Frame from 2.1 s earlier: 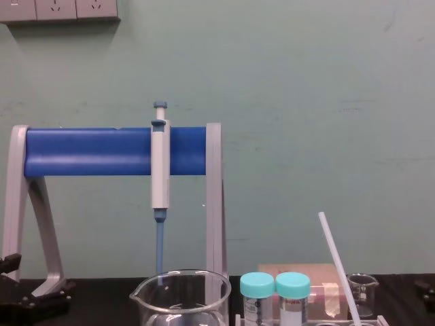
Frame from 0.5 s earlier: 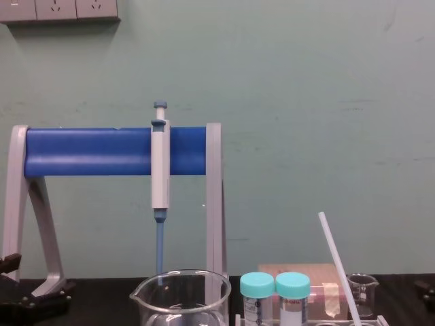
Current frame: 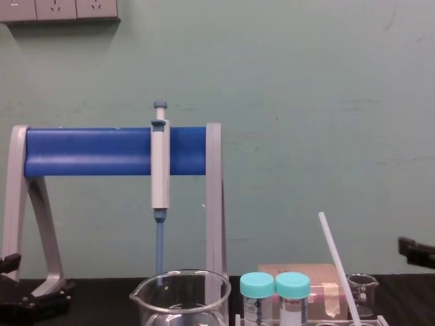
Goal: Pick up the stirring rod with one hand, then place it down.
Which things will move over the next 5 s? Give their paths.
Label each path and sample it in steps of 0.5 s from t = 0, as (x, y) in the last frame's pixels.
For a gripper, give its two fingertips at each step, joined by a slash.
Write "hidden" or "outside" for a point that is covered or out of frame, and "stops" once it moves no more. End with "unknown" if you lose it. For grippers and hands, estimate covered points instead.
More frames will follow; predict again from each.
white stirring rod: (350, 304) (350, 304) (350, 304) (350, 304) (350, 304) (350, 304) (350, 304) (354, 303) (353, 298) (348, 283) (349, 261)
right black gripper: (401, 246)/(434, 245) (343, 215)/(393, 213) (310, 227)/(358, 222) (304, 243)/(351, 238) (300, 251)/(347, 244) (304, 250)/(343, 244) (315, 248)/(332, 246) (323, 247)/(329, 246) (322, 243)/(328, 242) (316, 227)/(323, 226) (318, 205)/(326, 203)

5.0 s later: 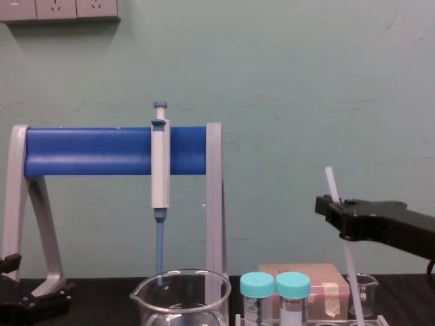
white stirring rod: (349, 261) (355, 185) (371, 166) (387, 146) (387, 149) (386, 151) (386, 151) (387, 152) (387, 154) (383, 170) (376, 198)
right black gripper: (318, 205)/(326, 203) (330, 129)/(338, 128) (347, 110)/(355, 109) (364, 90)/(372, 90) (363, 93)/(372, 92) (361, 94)/(370, 94) (361, 95)/(370, 94) (361, 95)/(370, 94) (361, 97)/(370, 96) (356, 111)/(365, 110) (349, 137)/(358, 136)

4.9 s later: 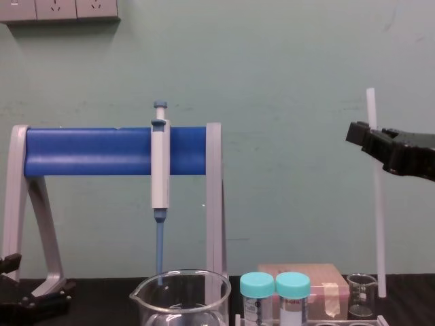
white stirring rod: (377, 193) (371, 219) (367, 237) (362, 256) (358, 268) (355, 271) (355, 277) (358, 286) (360, 296) (355, 295) (349, 304)
right black gripper: (350, 132)/(359, 131) (343, 157)/(352, 156) (339, 175)/(348, 174) (335, 193)/(343, 192) (332, 205)/(340, 203) (330, 208)/(338, 206) (329, 214)/(337, 213) (329, 225)/(338, 224) (330, 236)/(338, 234) (326, 236)/(339, 234) (313, 236)/(346, 229)

